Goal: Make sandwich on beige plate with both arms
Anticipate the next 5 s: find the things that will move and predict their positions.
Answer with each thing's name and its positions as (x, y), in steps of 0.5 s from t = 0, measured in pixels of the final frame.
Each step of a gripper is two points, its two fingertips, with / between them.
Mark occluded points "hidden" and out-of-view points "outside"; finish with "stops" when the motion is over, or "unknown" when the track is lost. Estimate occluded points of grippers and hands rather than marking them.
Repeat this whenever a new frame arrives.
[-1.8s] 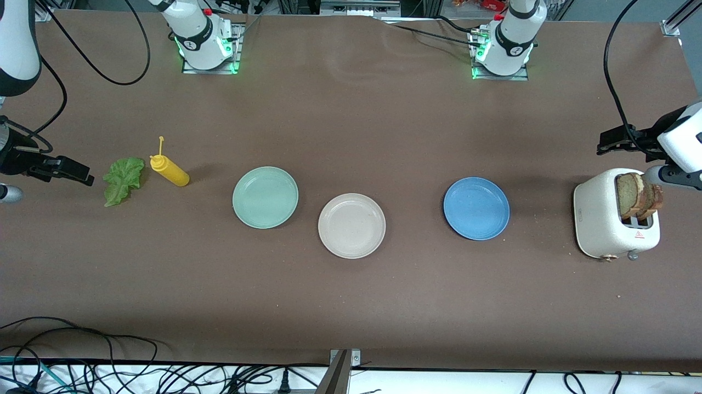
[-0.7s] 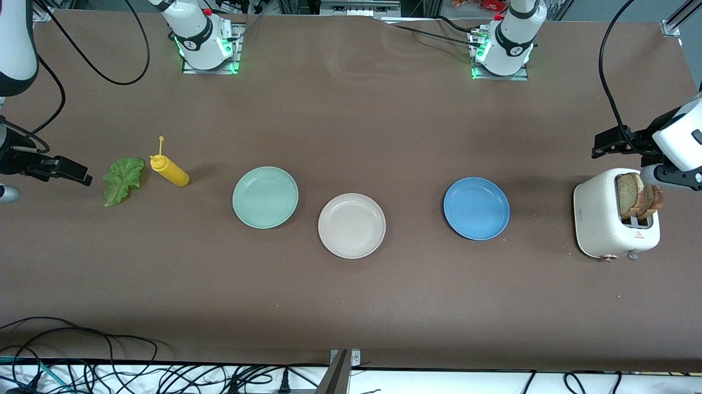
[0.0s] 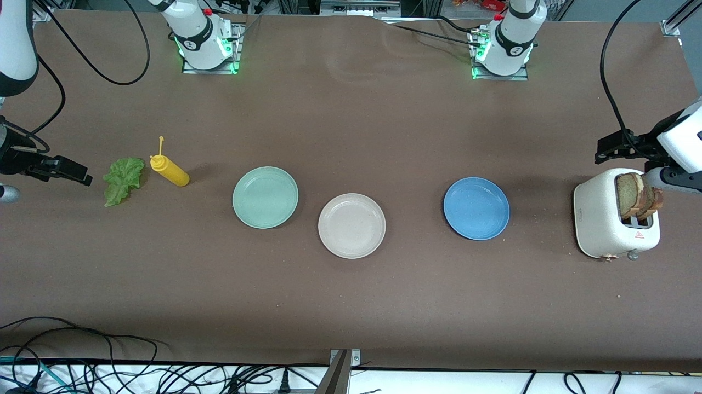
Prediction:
robot's left gripper: (598, 159)/(644, 167) (601, 166)/(648, 174) (604, 169)/(652, 177) (606, 169)/(653, 177) (599, 170)/(646, 179) (600, 169)/(647, 177) (593, 168)/(640, 177) (591, 169)/(638, 178) stops

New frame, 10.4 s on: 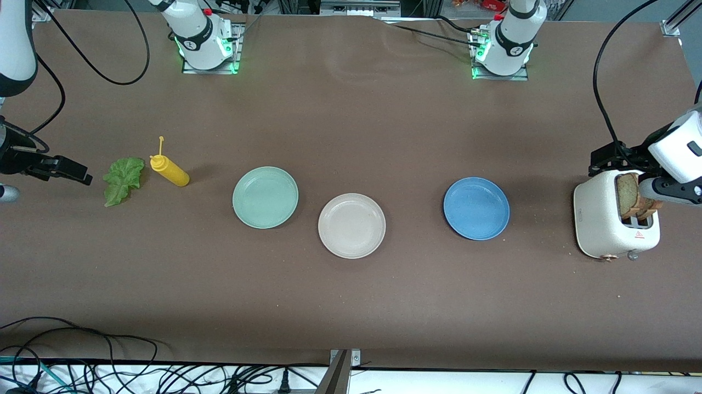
robot's left gripper: (592, 171)/(637, 180) (592, 171)/(637, 180) (592, 171)/(637, 180) (592, 171)/(637, 180) (592, 173)/(638, 182) (589, 179)/(634, 188) (583, 179)/(627, 189) (582, 181)/(626, 190) (581, 185)/(624, 194) (583, 186)/(627, 195) (589, 201)/(630, 208)
robot's right gripper: (50, 177)/(88, 181) (50, 177)/(88, 181) (50, 177)/(88, 181) (50, 177)/(88, 181) (50, 177)/(88, 181) (50, 177)/(88, 181) (50, 177)/(88, 181) (33, 174)/(70, 180) stops

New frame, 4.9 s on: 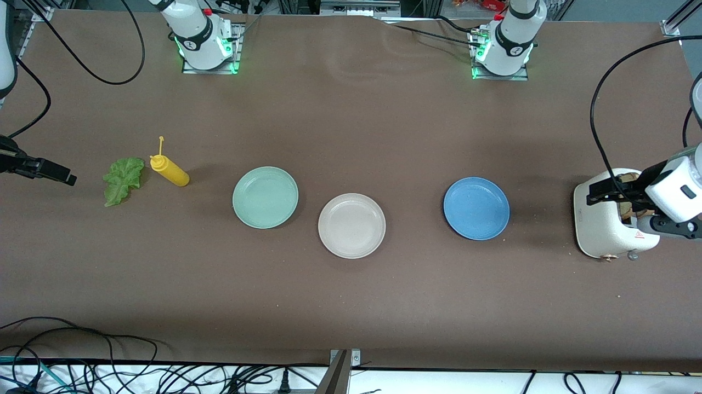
light bread slice: (629, 196) (629, 196) (629, 196) (629, 196) (629, 196) (629, 196) (628, 196) (629, 196) (625, 196) (572, 191) (454, 180)
robot's left gripper: (590, 199)/(632, 206) (608, 203)/(649, 210) (615, 211)/(652, 220) (616, 200)/(652, 208) (620, 193)/(656, 200) (616, 193)/(651, 200) (613, 195)/(637, 200) (626, 197)/(632, 199) (653, 196)/(657, 198) (580, 191)/(584, 193) (457, 182)/(460, 183)

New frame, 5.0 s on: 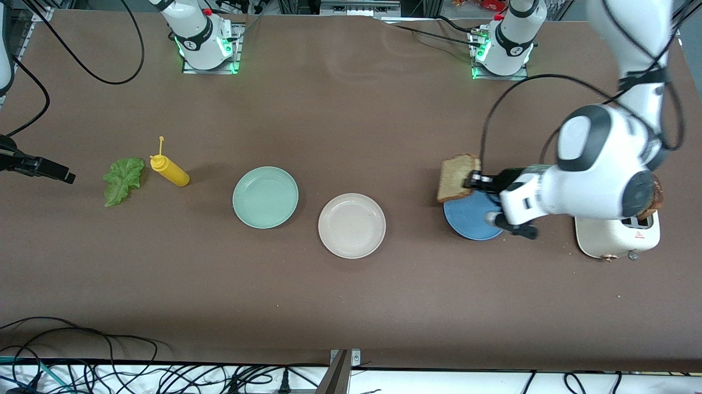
light bread slice: (458, 178) (396, 195) (347, 210) (340, 218) (342, 219) (349, 221) (354, 224) stops
robot's left gripper: (466, 183)/(468, 184) (386, 194)/(388, 194) (350, 218)/(352, 219) (347, 223)/(349, 223) (345, 222)/(353, 222) (349, 224)/(368, 226) (367, 227)/(388, 230) (389, 230)/(412, 233) (436, 220)/(466, 226) (530, 222)/(564, 221) (599, 217)/(637, 213)
robot's right gripper: (35, 172)/(71, 179) (35, 172)/(71, 179) (35, 172)/(71, 179) (34, 172)/(70, 179) (34, 172)/(70, 179) (34, 171)/(70, 178) (26, 170)/(62, 177) (7, 168)/(40, 175) (62, 193)/(89, 200) (103, 184)/(126, 195) (106, 177)/(129, 188)

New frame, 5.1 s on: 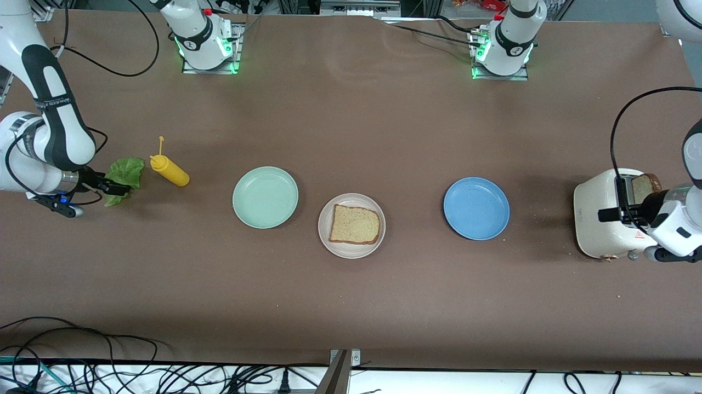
green lettuce leaf: (123, 180) (124, 178) (126, 177) (120, 176) (119, 176) (127, 174) (135, 173) (210, 193) (279, 214) (331, 223) (353, 223)
robot's left gripper: (601, 216)/(640, 213) (631, 207)/(670, 207) (640, 208)/(679, 208) (666, 201)/outside (661, 207)/(698, 206) (645, 202)/(681, 201) (637, 200)/(671, 199) stops
robot's right gripper: (104, 176)/(128, 187) (100, 174)/(124, 186) (105, 179)/(129, 190) (116, 186)/(123, 189) (102, 188)/(105, 188) (82, 184)/(84, 185) (128, 190)/(130, 191) (199, 206)/(200, 208) (272, 226)/(273, 229) (319, 230)/(319, 232) (341, 229)/(341, 231)

